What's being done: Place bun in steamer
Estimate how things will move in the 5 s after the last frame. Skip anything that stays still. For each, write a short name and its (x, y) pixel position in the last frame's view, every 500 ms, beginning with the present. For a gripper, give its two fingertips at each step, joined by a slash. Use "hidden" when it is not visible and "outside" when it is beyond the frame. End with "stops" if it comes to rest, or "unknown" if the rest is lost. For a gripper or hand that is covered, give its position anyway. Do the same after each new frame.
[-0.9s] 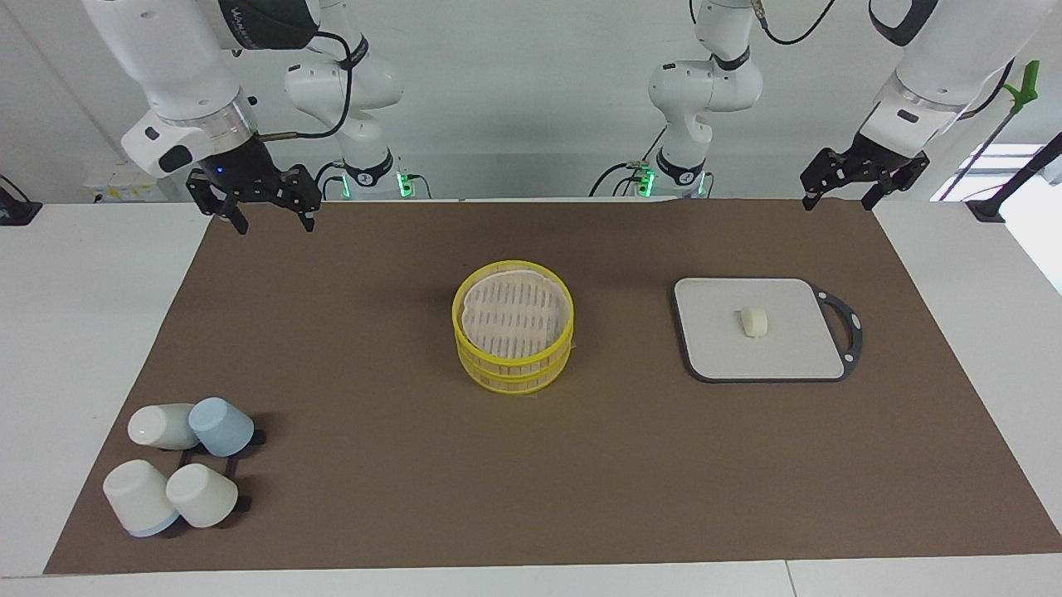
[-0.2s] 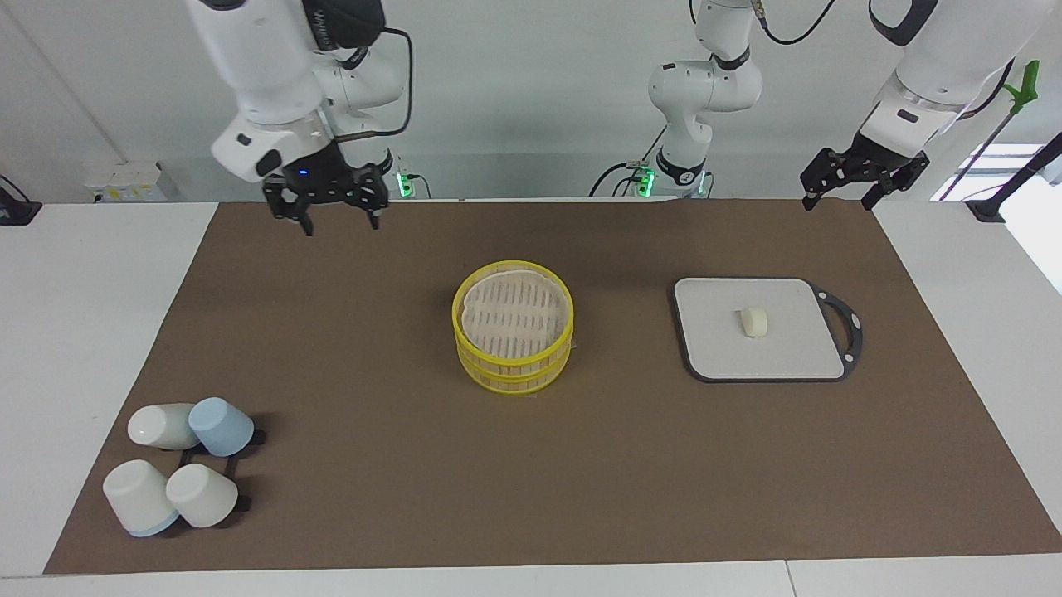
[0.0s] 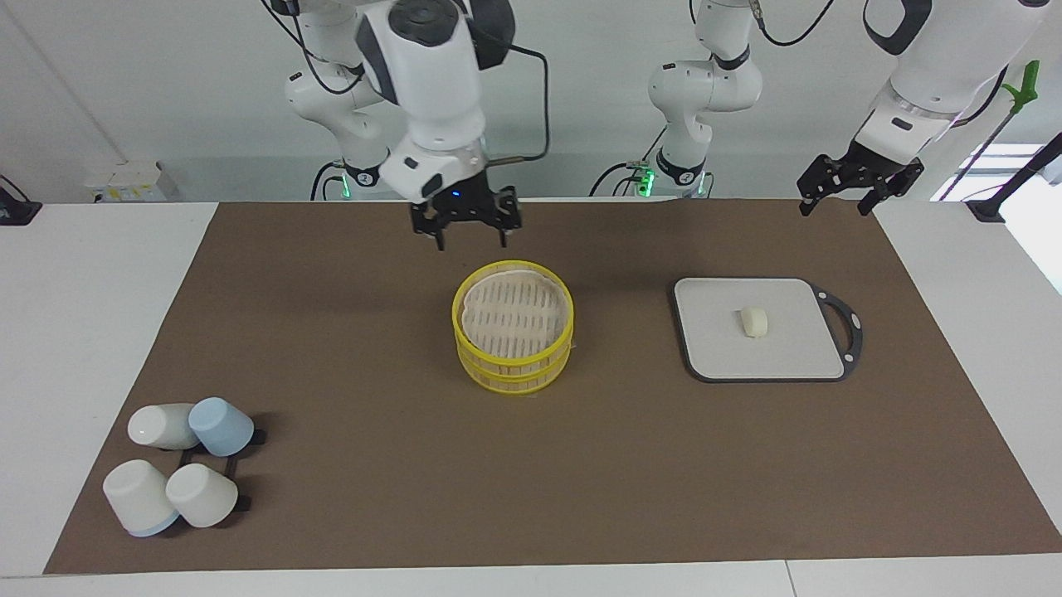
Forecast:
yellow-rimmed steamer lid: (513, 313) (513, 313) (513, 313) (511, 313) (510, 313) (469, 309) (372, 310) (284, 312) (284, 312) (295, 311) (443, 304)
small white bun: (753, 322) (753, 322) (753, 322) (753, 322) (756, 325) (762, 321) (648, 323) (530, 327) stops
robot's left gripper: (808, 212)/(862, 211) (751, 277)/(795, 277) (733, 312)/(775, 312) (736, 319)/(773, 318) (751, 322)/(757, 322) (753, 312)/(759, 312) (606, 307)/(612, 306) (516, 326)/(524, 325) (507, 334)/(530, 330) (574, 295)/(618, 282) (754, 229)/(803, 224)
robot's right gripper: (442, 247)/(499, 245) (547, 291)/(597, 289) (551, 309)/(597, 306) (563, 308)/(573, 307) (565, 308)/(570, 308) (473, 296)/(478, 296) (353, 294)/(359, 292) (356, 293)/(362, 292) (356, 293)/(362, 292) (360, 293)/(366, 292) (508, 288)/(513, 287)

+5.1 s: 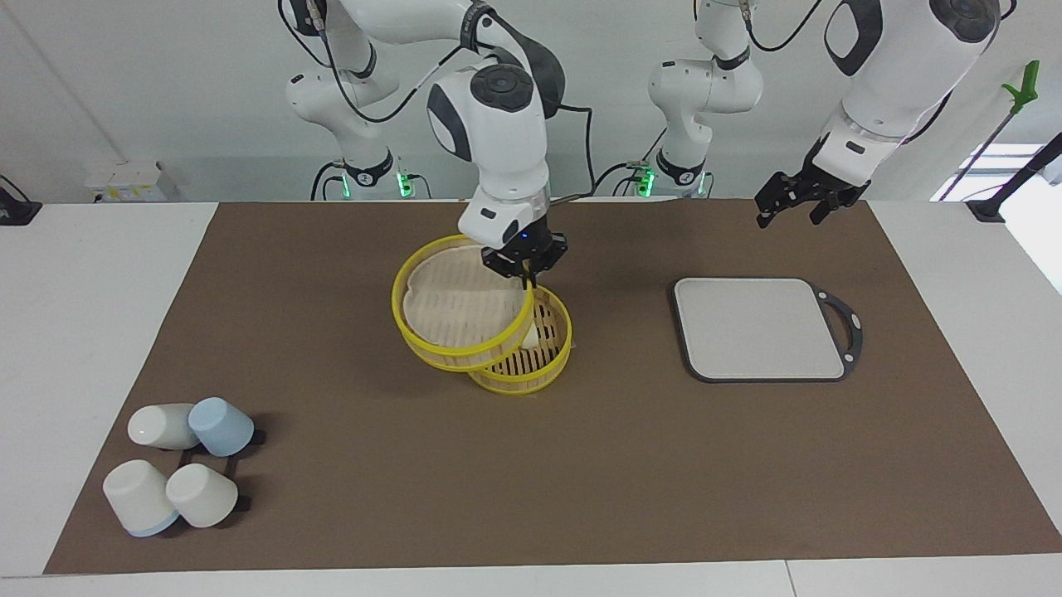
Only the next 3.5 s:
yellow-rimmed steamer lid: (463, 303) (501, 313) (506, 313) stops
robot's left gripper: (764, 225)/(813, 221) (785, 215)/(838, 211) (786, 210)/(838, 206) (787, 215)/(840, 211) (801, 210)/(855, 207) stops
robot's right gripper: (525, 288)/(530, 287) (559, 309)/(564, 308) (563, 310)/(568, 310) (569, 312)/(574, 312) (565, 312)/(585, 309) (482, 301)/(535, 300) (333, 239)/(390, 241) (265, 236)/(323, 235)

